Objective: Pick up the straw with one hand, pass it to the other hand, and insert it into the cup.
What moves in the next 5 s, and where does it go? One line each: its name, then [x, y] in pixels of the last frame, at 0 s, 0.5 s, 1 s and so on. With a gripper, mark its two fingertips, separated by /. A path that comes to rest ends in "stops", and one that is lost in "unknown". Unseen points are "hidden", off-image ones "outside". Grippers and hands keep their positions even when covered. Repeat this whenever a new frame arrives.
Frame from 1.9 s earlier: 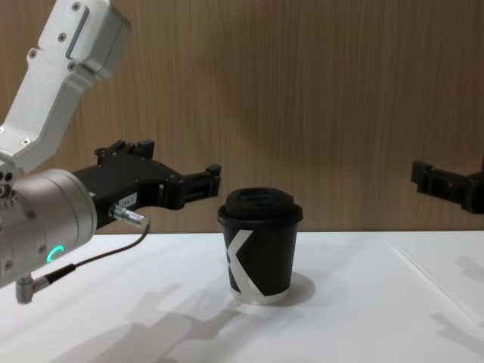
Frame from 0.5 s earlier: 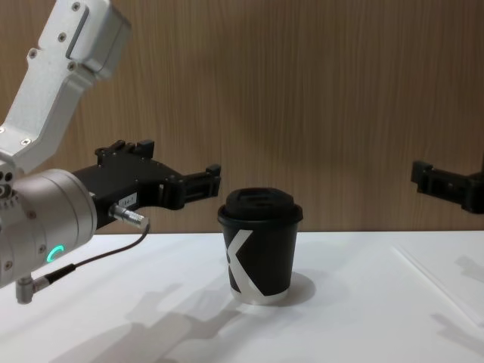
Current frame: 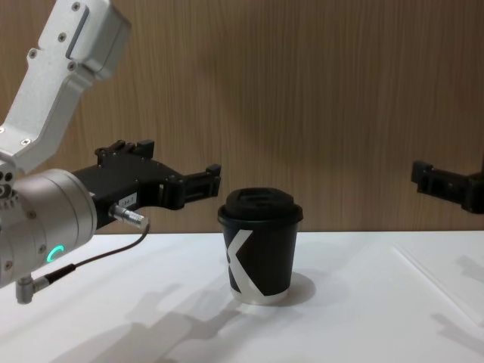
right gripper: [417, 172]/[482, 159] [431, 174]/[482, 162] [438, 185]/[482, 173] [436, 213]/[482, 200] [434, 238]/[482, 224] [433, 262]/[482, 249] [430, 277]/[482, 263] [429, 288]/[482, 274] [427, 295]/[482, 281] [423, 298]/[482, 286] [419, 301]/[482, 292]

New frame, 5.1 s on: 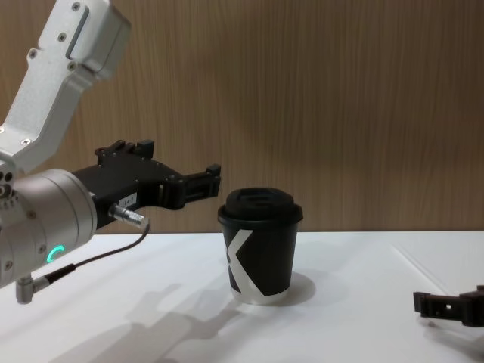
white straw: [438, 284] [437, 285] [436, 286] [431, 286] [425, 281] [421, 244] [417, 198] [408, 141] [396, 76] [395, 50] [399, 42]
left gripper: [216, 180]/[149, 152] [216, 180]/[149, 152] [216, 180]/[149, 152] [216, 180]/[149, 152] [216, 180]/[149, 152] [216, 180]/[149, 152] [216, 180]/[149, 152] [216, 180]/[149, 152] [216, 180]/[149, 152] [216, 177]/[150, 150] [227, 144]/[161, 123]
right gripper: [418, 302]/[482, 293] [424, 304]/[474, 298] [431, 306]/[465, 302] [445, 306]/[458, 305] [455, 301]/[462, 300] [463, 268]/[469, 266] [471, 228]/[476, 226] [474, 172]/[479, 171] [473, 110]/[479, 108] [472, 87]/[477, 85] [472, 78]/[477, 76]

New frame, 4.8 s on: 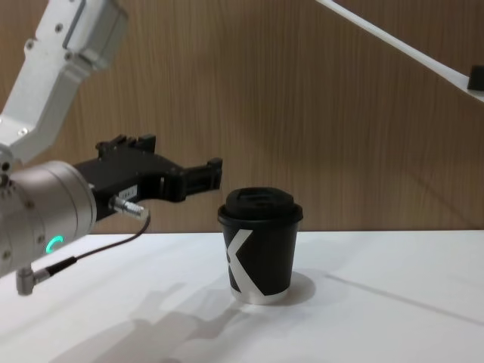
left gripper: [217, 173]/[151, 147] [241, 101]/[175, 86] outside outside [313, 0]/[266, 11] [347, 0]/[292, 36] [351, 0]/[306, 32] [348, 0]/[317, 23] [337, 5]/[323, 16] [330, 10]/[326, 14] [328, 10]/[325, 14]

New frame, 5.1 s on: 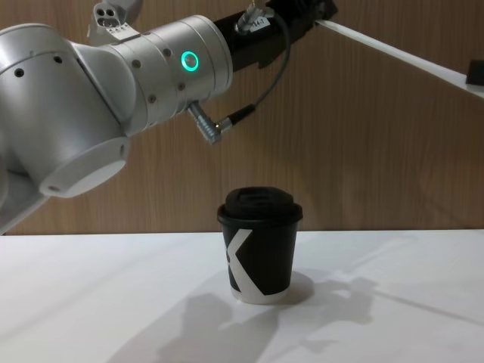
white straw: [399, 53] [374, 62] [348, 72] [325, 65] [318, 62] [315, 61] [311, 61] [299, 65] [283, 79] [272, 88] [264, 92]
left gripper: [327, 10]/[324, 14] [324, 5]/[320, 9] [321, 1]/[315, 4] [302, 0]/[296, 1] outside outside outside outside [283, 0]/[275, 0] [282, 6]/[273, 6] [278, 11]/[269, 12]
right gripper: [470, 73]/[482, 72] [466, 73]/[482, 71] [461, 73]/[482, 71] stops

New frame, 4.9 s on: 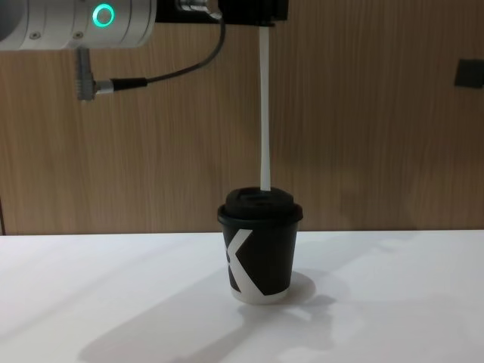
white straw: [265, 92] [261, 95] [264, 100] [261, 101] [262, 101] [265, 102] [265, 119] [267, 163] [276, 191] stops
left gripper: [279, 10]/[269, 11] [276, 16]/[266, 17] [278, 26]/[268, 27] [275, 33]/[266, 33] [275, 37]/[266, 37] [277, 41]/[267, 41] [283, 47]/[267, 47] [297, 52]/[257, 52] [312, 58]/[245, 56] [309, 68]/[239, 61] [287, 61]/[219, 48]
right gripper: [461, 73]/[482, 71] [461, 73]/[482, 71] [461, 73]/[482, 71] [461, 73]/[482, 71] [461, 73]/[482, 71] [461, 73]/[482, 71] [461, 73]/[482, 71] [460, 72]/[482, 70] [451, 43]/[482, 41] [438, 0]/[482, 0] outside

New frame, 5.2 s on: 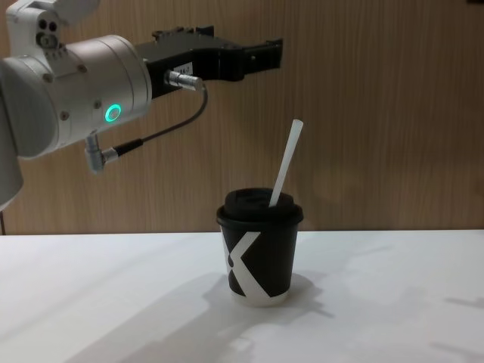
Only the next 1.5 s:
left gripper: [278, 54]/[209, 39] [276, 43]/[206, 28] [275, 36]/[204, 22] [275, 36]/[204, 21]
right gripper: outside [378, 0]/[439, 2] [374, 0]/[433, 1] [375, 0]/[427, 2]

